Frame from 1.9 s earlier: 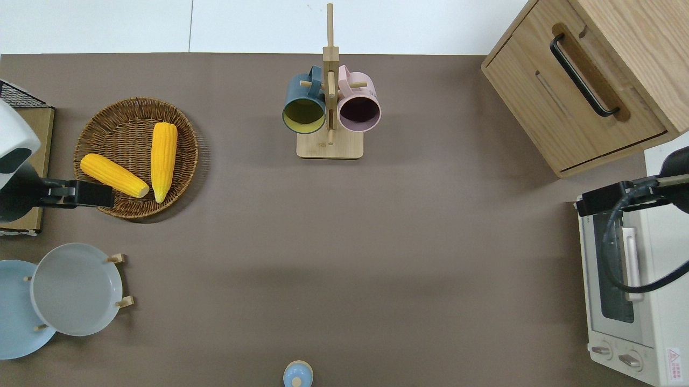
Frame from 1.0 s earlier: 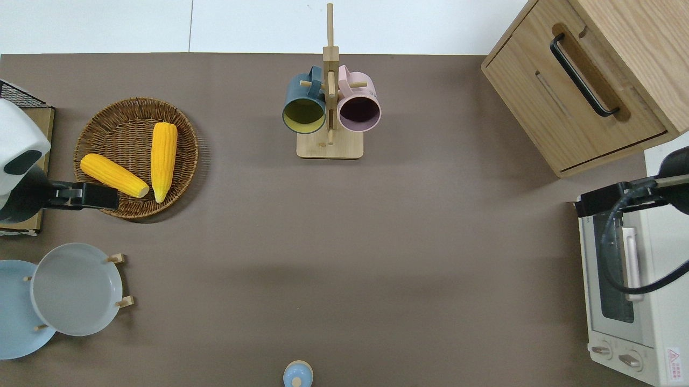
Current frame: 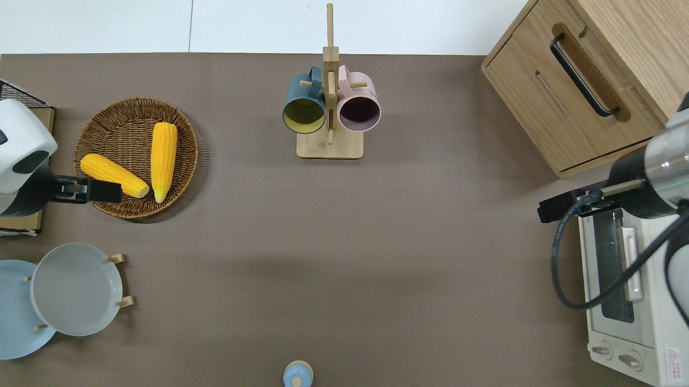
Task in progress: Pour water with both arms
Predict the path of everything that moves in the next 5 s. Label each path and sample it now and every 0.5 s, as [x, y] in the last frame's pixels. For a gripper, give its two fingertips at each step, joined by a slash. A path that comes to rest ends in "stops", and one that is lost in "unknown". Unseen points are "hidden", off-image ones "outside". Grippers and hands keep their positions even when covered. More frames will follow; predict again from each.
pink mug: [358, 103] [358, 103] [358, 103] [358, 103] [358, 103] [358, 103] [358, 103] [358, 103] [367, 99] [381, 92] [399, 104]
left gripper: [121, 186]/[121, 200] [58, 183]/[58, 195] outside outside outside outside outside outside outside outside outside
right gripper: [539, 205]/[543, 220] [478, 197]/[483, 212] [424, 183]/[429, 197] [381, 164]/[387, 176] [363, 136]/[368, 150] [361, 120]/[363, 135] [363, 112]/[363, 126] [365, 105]/[362, 118] [375, 98]/[370, 111] [390, 91]/[384, 105] [407, 100]/[401, 114]

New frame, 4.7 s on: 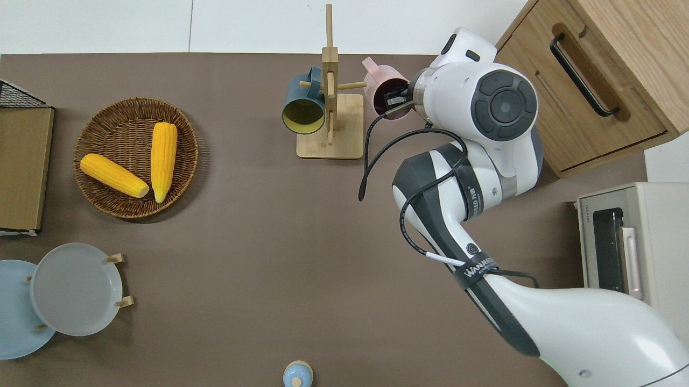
pink mug: [388, 89] [410, 117] [432, 145] [436, 173] [367, 206] [305, 233] [276, 238] [268, 238] stops
clear water bottle: hidden hidden hidden [25, 193] [74, 221] [118, 246] [134, 261] [141, 266] [152, 272] [164, 281] [198, 292]
left gripper: outside outside outside [32, 178]/[12, 204] [82, 206]/[64, 233] [127, 232]/[108, 259] [144, 247]/[124, 273] [152, 252]/[131, 279] [164, 259]/[141, 284] [179, 270]/[153, 294] [214, 284]/[186, 304]
right gripper: [396, 88]/[390, 102] [416, 110]/[411, 124] [436, 132]/[432, 145] [438, 156]/[435, 169] [369, 188]/[365, 201] [306, 215]/[302, 228] [276, 220]/[272, 233] [267, 220]/[263, 233] [265, 217]/[262, 230] [273, 209]/[280, 223] [343, 195]/[352, 213]

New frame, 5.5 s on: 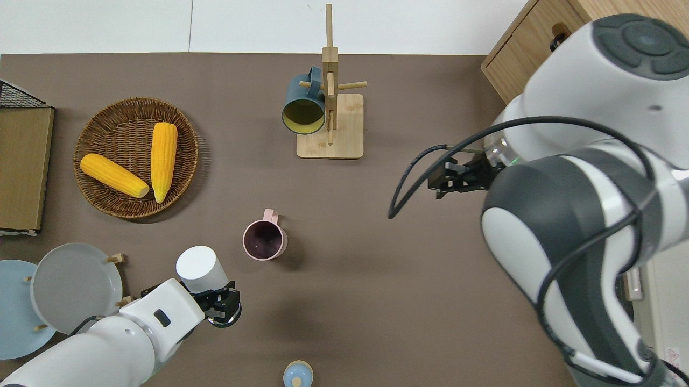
clear water bottle: [217, 302] [237, 301] [245, 301] [245, 302] [244, 303] [247, 301] [247, 301] stops
left gripper: [236, 295]/[206, 313] [257, 297]/[224, 309] [265, 296]/[233, 303] [265, 295]/[231, 297] [266, 293]/[229, 290] stops
right gripper: [431, 181]/[438, 197] [538, 185]/[542, 205] [579, 197]/[582, 214] [578, 197]/[581, 214] [576, 197]/[579, 214] [568, 197]/[571, 214] stops

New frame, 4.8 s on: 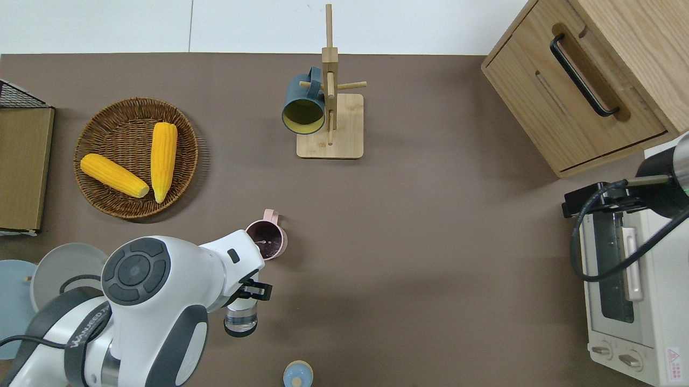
clear water bottle: [242, 305] [243, 304] [243, 301] [239, 301] [188, 268] [82, 208] hidden hidden hidden hidden hidden
left gripper: [266, 291]/[229, 288] [266, 290]/[229, 287] [264, 291]/[228, 293] [260, 293]/[226, 303] [203, 258]/[176, 277] [88, 193]/[66, 217] outside outside outside outside outside

